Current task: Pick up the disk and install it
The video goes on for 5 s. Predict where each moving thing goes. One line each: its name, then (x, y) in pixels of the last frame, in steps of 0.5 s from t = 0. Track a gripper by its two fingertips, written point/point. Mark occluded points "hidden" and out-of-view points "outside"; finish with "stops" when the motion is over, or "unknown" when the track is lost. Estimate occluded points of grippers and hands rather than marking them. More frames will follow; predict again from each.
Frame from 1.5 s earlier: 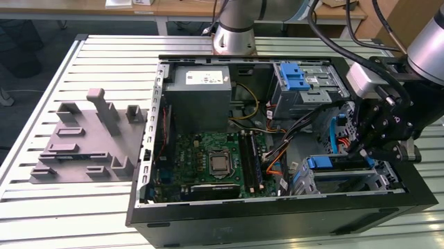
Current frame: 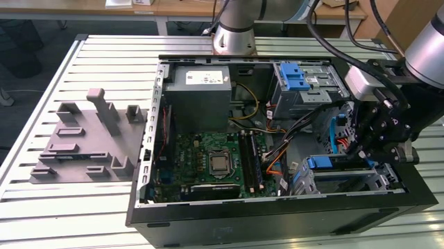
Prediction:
gripper: (353, 155)/(355, 158) (353, 151)/(357, 159) (356, 148)/(360, 156) (358, 152)/(358, 152) (358, 152)/(358, 152) (358, 152)/(358, 152) (358, 151)/(358, 152) (356, 152)/(357, 152) (356, 152)/(356, 152) (359, 149)/(359, 149) (356, 148)/(356, 148)

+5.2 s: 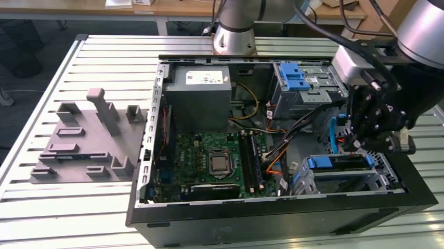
gripper: (351, 148)/(351, 149) (345, 148)/(345, 149) (348, 144)/(348, 144) (349, 138)/(349, 138) (349, 132)/(350, 132) (346, 121)/(346, 122) (345, 119)/(345, 119) (342, 115)/(343, 118) (340, 112)/(343, 118) stops

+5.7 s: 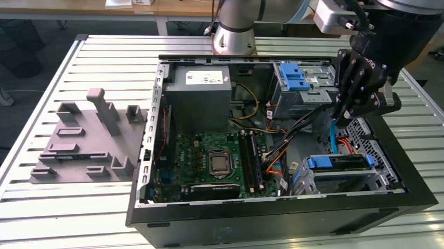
gripper: (338, 118)/(341, 124) (338, 122)/(341, 127) (338, 127)/(338, 127) (338, 128)/(338, 128) (337, 128)/(339, 131) (337, 129)/(339, 132) (337, 129)/(339, 133) (337, 128)/(340, 134) (338, 130)/(340, 133) (340, 131)/(341, 134) (340, 135)/(342, 138)

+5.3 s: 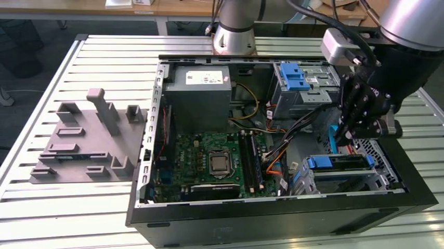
gripper: (341, 139)/(342, 142) (342, 143)/(343, 146) (345, 143)/(346, 146) (344, 146)/(345, 149) (344, 150)/(345, 153) stops

